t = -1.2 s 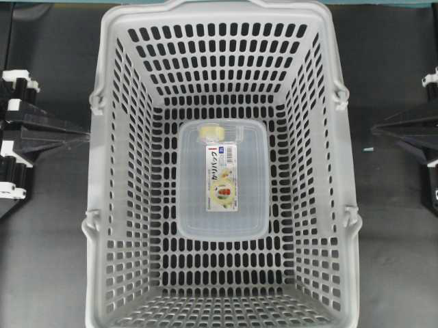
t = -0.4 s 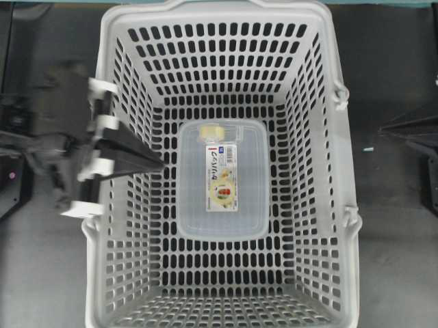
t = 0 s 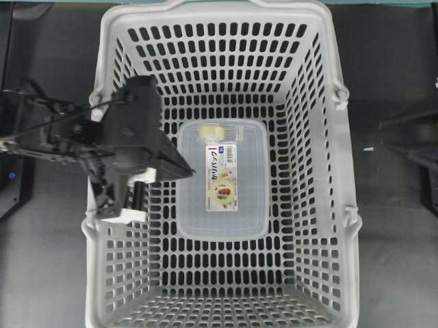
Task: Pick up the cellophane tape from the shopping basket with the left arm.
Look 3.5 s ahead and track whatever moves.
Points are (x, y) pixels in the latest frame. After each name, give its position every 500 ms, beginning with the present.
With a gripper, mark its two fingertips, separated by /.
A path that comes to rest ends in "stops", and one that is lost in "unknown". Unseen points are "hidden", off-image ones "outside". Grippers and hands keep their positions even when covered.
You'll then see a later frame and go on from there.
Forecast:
yellowish cellophane tape roll: (222, 193) (222, 193) (222, 193) (222, 193) (222, 193) (222, 193) (222, 181) (222, 174)
robot's left gripper: (195, 170)/(194, 175) (217, 164)/(216, 197) (232, 167)/(231, 217) (231, 162)/(231, 210) (231, 171)/(230, 218) (230, 180)/(230, 208) (232, 158)/(231, 192) (229, 157)/(228, 192)
robot's right gripper: (407, 145)/(402, 105) (409, 155)/(402, 94) stops

